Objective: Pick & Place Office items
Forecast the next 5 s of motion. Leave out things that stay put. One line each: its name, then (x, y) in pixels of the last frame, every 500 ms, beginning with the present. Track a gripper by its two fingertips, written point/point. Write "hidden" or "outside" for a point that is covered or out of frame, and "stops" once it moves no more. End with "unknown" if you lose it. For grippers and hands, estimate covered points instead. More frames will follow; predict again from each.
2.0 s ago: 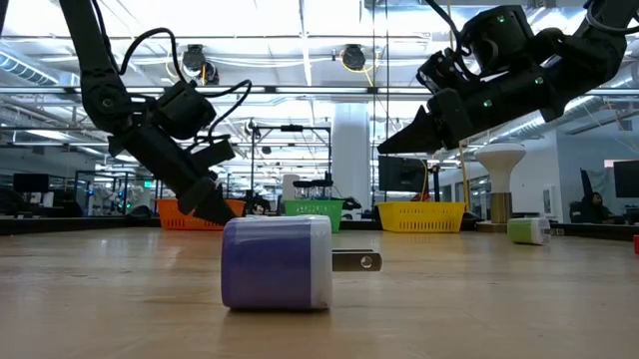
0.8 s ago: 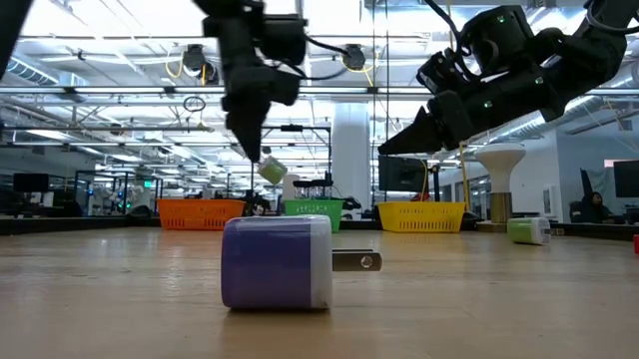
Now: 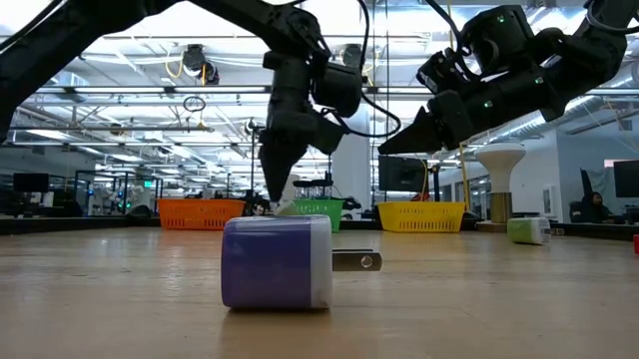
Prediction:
green and white USB charger: (288, 213) (277, 213) (268, 214) (265, 221) (262, 224) (262, 224) (270, 222) (284, 218) hidden hidden hidden
robot's left gripper: (265, 198)/(266, 198) (246, 194)/(247, 193) (247, 194)/(248, 193) (246, 201)/(247, 200) (253, 180)/(255, 180) (241, 189)/(241, 189) (252, 216)/(252, 216) (268, 199)/(268, 199) (254, 218)/(254, 218) (244, 233)/(245, 233) (287, 221)/(289, 220)

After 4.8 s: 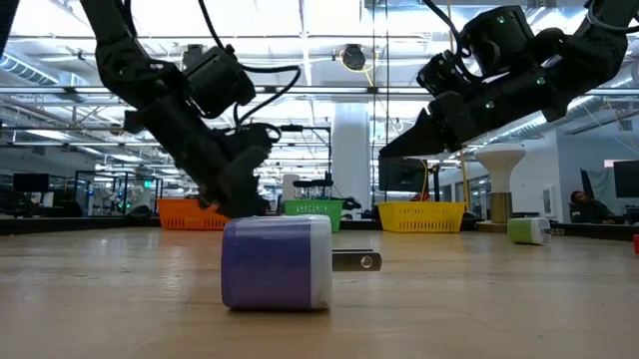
green and white USB charger: hidden (318, 228) (319, 228) (325, 229) (324, 224) (289, 190) (278, 210) (258, 215) (250, 215) (247, 224) (247, 224)
robot's left gripper: (274, 232)/(274, 232) (283, 210)/(286, 206) (300, 224)/(300, 224) (304, 228)/(304, 230) (307, 222)/(307, 223) (268, 173)/(268, 171) (260, 198)/(261, 197) (241, 197)/(242, 197) (232, 196)/(233, 195) (233, 182)/(234, 184) (219, 165)/(219, 165)

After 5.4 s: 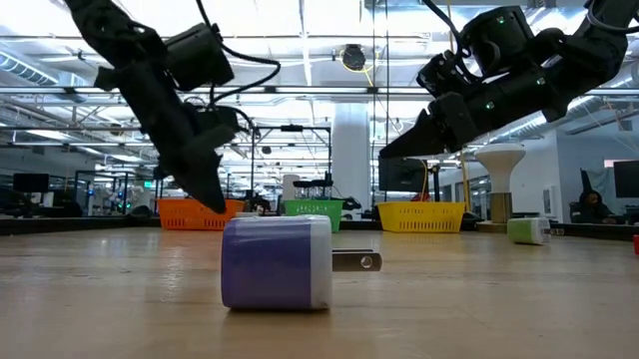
green and white USB charger: (247, 224) (268, 225) (298, 226) (329, 226) (360, 226) (365, 226) stops
robot's left gripper: (224, 214)/(224, 214) (255, 223)/(255, 223) (281, 223)/(281, 223) (315, 222)/(315, 222) (352, 214)/(352, 214) (344, 198)/(344, 198) (308, 175)/(308, 174) (309, 179)/(310, 177) stops
robot's right gripper: (380, 152)/(380, 152) (380, 151)/(380, 151) (380, 150)/(380, 150) (380, 150)/(380, 150) (380, 151)/(380, 151) (380, 152)/(380, 152) (379, 162)/(380, 162) (386, 174)/(396, 179) (355, 206)/(372, 207) (358, 213)/(371, 213) (362, 228)/(372, 227)

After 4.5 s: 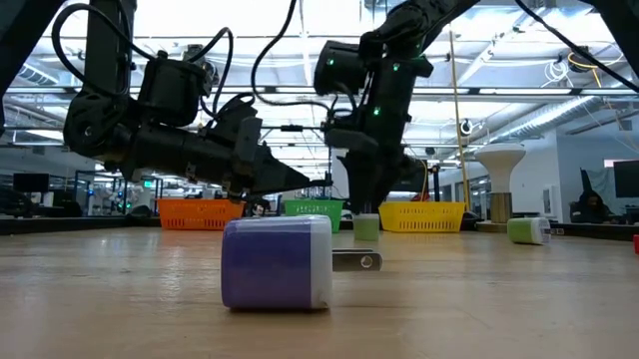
green and white USB charger: (365, 226) (365, 226) (396, 187) (420, 193) hidden hidden hidden hidden hidden hidden hidden
robot's right gripper: (358, 213)/(371, 213) (362, 228)/(372, 227) (388, 178)/(396, 179) (420, 190)/(427, 188) (416, 198)/(422, 197) (425, 211)/(431, 209) (426, 216)/(433, 214) (424, 211)/(433, 207) (433, 179)/(434, 178) (427, 213)/(427, 213) (405, 202)/(405, 202)

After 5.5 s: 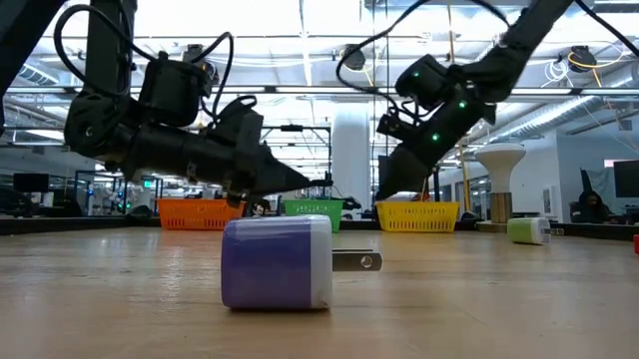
glass hourglass with dark ends: hidden hidden hidden hidden hidden hidden hidden hidden hidden (537, 117) (474, 141)
robot's left gripper: (308, 182)/(309, 181) (309, 165)/(309, 164) (309, 162)/(311, 160) (309, 162)/(311, 160) (309, 162)/(311, 160) (309, 161)/(311, 159) (309, 161)/(311, 159) (309, 161)/(311, 159) (309, 161)/(311, 159) (310, 160)/(311, 158) (266, 145)/(266, 145)
robot's right gripper: (377, 195)/(377, 195) (366, 177)/(366, 177) (443, 148)/(443, 148) (493, 129)/(493, 129) outside outside outside outside outside outside (408, 170)/(406, 173)

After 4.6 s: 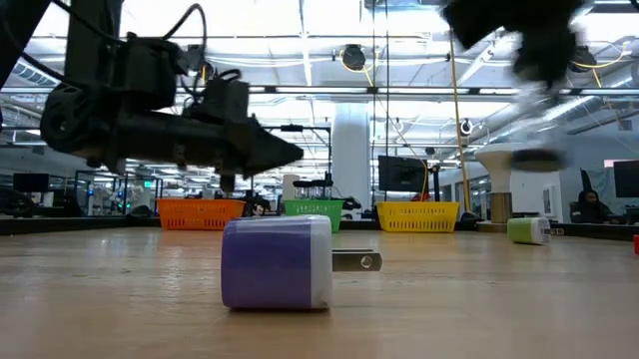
glass hourglass with dark ends: (537, 117) (458, 148) (380, 179) (316, 204) (316, 204) (316, 204) (316, 204) (316, 182) (322, 166) (326, 178) (325, 194)
robot's left gripper: (303, 154)/(304, 152) (263, 148)/(263, 148) (259, 158)/(260, 157) (260, 158)/(260, 158) (260, 157)/(260, 157) (259, 161)/(259, 161) stops
robot's right gripper: (566, 90)/(568, 101) (378, 175)/(376, 176) (338, 193)/(333, 191) (327, 154)/(323, 149) (327, 142)/(333, 147) (311, 157)/(324, 164) (306, 173)/(317, 176) (307, 167)/(316, 170) (312, 136)/(323, 139) (318, 160)/(330, 161) (317, 164)/(329, 166)

